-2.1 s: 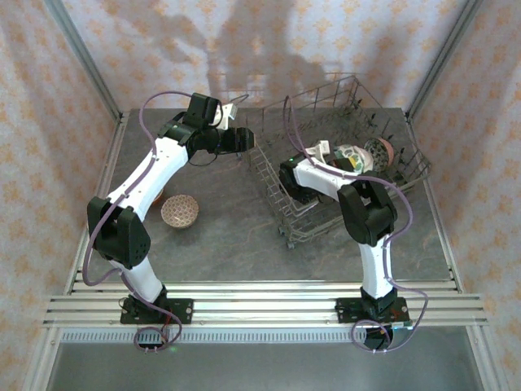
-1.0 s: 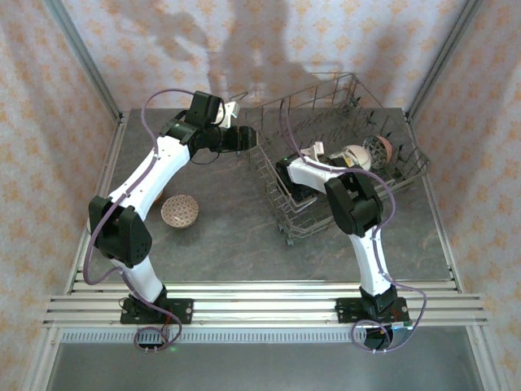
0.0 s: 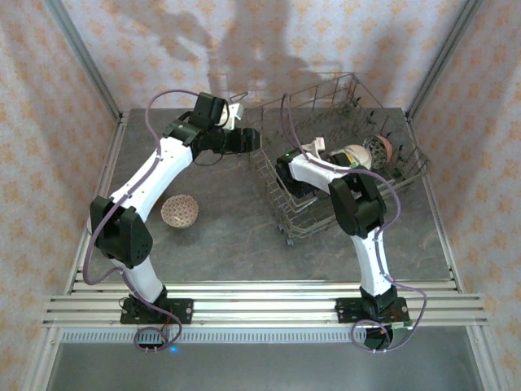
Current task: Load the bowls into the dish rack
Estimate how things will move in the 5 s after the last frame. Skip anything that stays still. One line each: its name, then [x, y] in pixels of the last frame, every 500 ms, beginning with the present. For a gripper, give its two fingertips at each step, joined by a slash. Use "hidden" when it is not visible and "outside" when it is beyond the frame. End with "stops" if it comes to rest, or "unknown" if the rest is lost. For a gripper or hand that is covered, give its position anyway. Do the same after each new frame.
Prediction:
robot's right gripper: [348, 159]/[351, 157] [352, 161]/[355, 158] [354, 161]/[355, 161] [359, 161]/[360, 160] [360, 162]/[360, 162] [357, 160]/[358, 160] [353, 161]/[354, 161] [351, 162]/[353, 161] [346, 169]/[351, 168] [344, 168]/[355, 165] [336, 156]/[354, 152]

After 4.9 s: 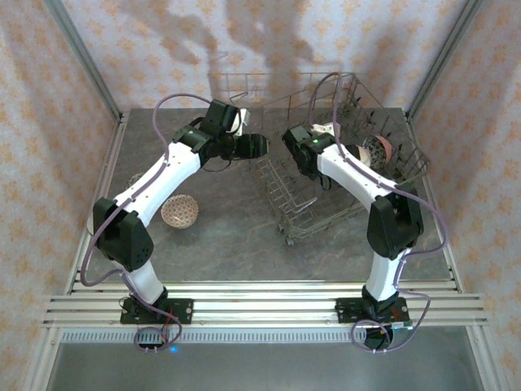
brown lattice-patterned bowl: [180, 211] [180, 211] [180, 211] [181, 211] [188, 201] [201, 161] [235, 115] [267, 106] [279, 109] [284, 113] [288, 116]
robot's left gripper: [245, 150]/[263, 148] [187, 158]/[208, 149] [166, 221]/[184, 207] [168, 228]/[181, 216] [179, 218]/[180, 217] [185, 175]/[185, 174] [220, 112]/[220, 112] [255, 108]/[256, 108] [262, 112]/[262, 112] [262, 115]/[266, 114] [258, 112]/[275, 111]
robot's right gripper: [338, 157]/[356, 154] [330, 146]/[350, 142] [329, 141]/[349, 136] [329, 142]/[348, 136] [328, 138]/[348, 133] [314, 125]/[335, 121] [292, 116]/[311, 113] [290, 109]/[305, 107] [295, 110]/[300, 110] [301, 113]/[301, 113] [308, 116]/[308, 116]

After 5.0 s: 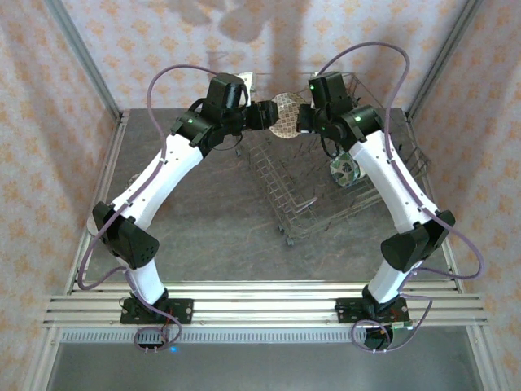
brown lattice-patterned bowl: [288, 116] hidden hidden hidden hidden [345, 158] [343, 158] [341, 157] [336, 161] [333, 165] [333, 169]
robot's left gripper: [258, 113]/[275, 111] [236, 115]/[253, 112] [233, 125]/[249, 122] [222, 129]/[239, 125] [219, 134]/[235, 130] [219, 133]/[236, 130] stops
robot's right gripper: [308, 116]/[308, 116] [346, 137]/[346, 137] [364, 149]/[364, 149] [359, 151]/[359, 151] [357, 151]/[357, 151] [350, 157]/[350, 157] [345, 154]/[345, 154] [345, 155]/[345, 155] [340, 160]/[345, 158] [335, 165]/[343, 160] [330, 168]/[339, 163]

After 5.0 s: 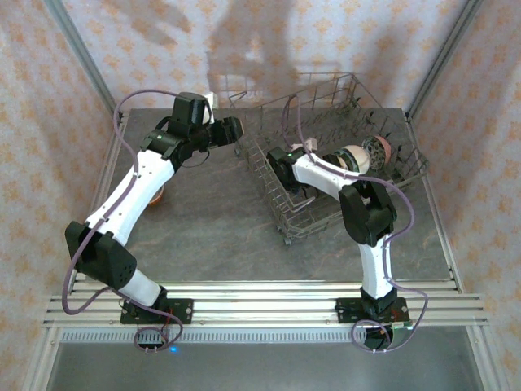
pink bowl with black floral interior: [146, 187] [146, 187] [146, 187] [146, 187] [146, 187] [147, 187] [155, 183] [157, 184] stops
orange bowl with white interior: [147, 191] [147, 191] [147, 191] [147, 191] [147, 191] [147, 191] [155, 186] [158, 187] stops
robot's left gripper: [223, 132]/[239, 128] [197, 133]/[215, 127] [142, 181]/[159, 167] [132, 210]/[146, 194] [134, 208]/[145, 196] [138, 203]/[145, 196] [143, 195]/[143, 195] [145, 192]/[145, 192] [144, 195]/[146, 194] [139, 199]/[146, 193] [144, 201]/[150, 196]
robot's right gripper: [329, 168]/[339, 163] [324, 158]/[341, 152] [317, 151]/[337, 145] [316, 146]/[336, 141] [316, 147]/[337, 142] [315, 150]/[335, 145] [315, 150]/[335, 144] [312, 143]/[332, 138] [311, 145]/[331, 140] [311, 145]/[330, 140] [311, 149]/[330, 145]

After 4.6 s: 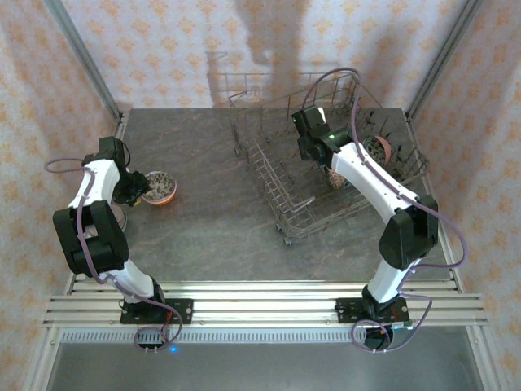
pink bowl with black floral interior: [158, 187] [159, 184] [160, 181] [161, 178] [186, 145] [213, 118] [232, 110] [244, 109] [255, 112] [299, 121] [335, 137]
robot's left gripper: [139, 200]/[146, 194] [145, 199]/[149, 196] [147, 196]/[147, 196] [147, 188]/[147, 188] [166, 164]/[166, 164] [201, 124]/[201, 124] [220, 117]/[220, 117] [227, 118]/[227, 118] [224, 119]/[236, 112] [205, 118]/[225, 108] [206, 125]/[225, 116]
robot's right gripper: [311, 146]/[330, 141] [311, 151]/[330, 146] [311, 152]/[330, 148] [310, 150]/[329, 146] [294, 126]/[314, 122] [264, 115]/[282, 112] [255, 112]/[270, 112] [260, 111]/[264, 111] [271, 111]/[271, 111] [316, 117]/[316, 117] [356, 152]/[356, 152]

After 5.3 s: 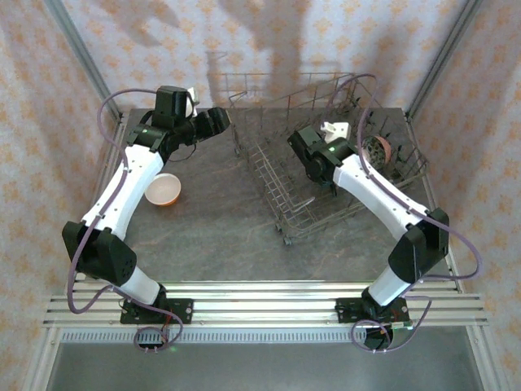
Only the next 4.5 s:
pink bowl with black floral interior: [338, 149] [332, 156] [326, 164] [319, 164] [320, 161] [322, 165] [322, 164] [324, 163] [331, 161] [337, 159]
robot's left gripper: [206, 128]/[226, 119] [204, 129]/[224, 120] [204, 136]/[224, 128] [204, 138]/[224, 130] stops
robot's right gripper: [347, 157]/[347, 157] [340, 160]/[340, 160] [337, 164]/[337, 164] [332, 165]/[332, 165] [332, 164]/[332, 164] [332, 169]/[332, 169] [333, 167]/[333, 167] [335, 164]/[335, 164] [349, 160]/[349, 160] [349, 161]/[349, 161]

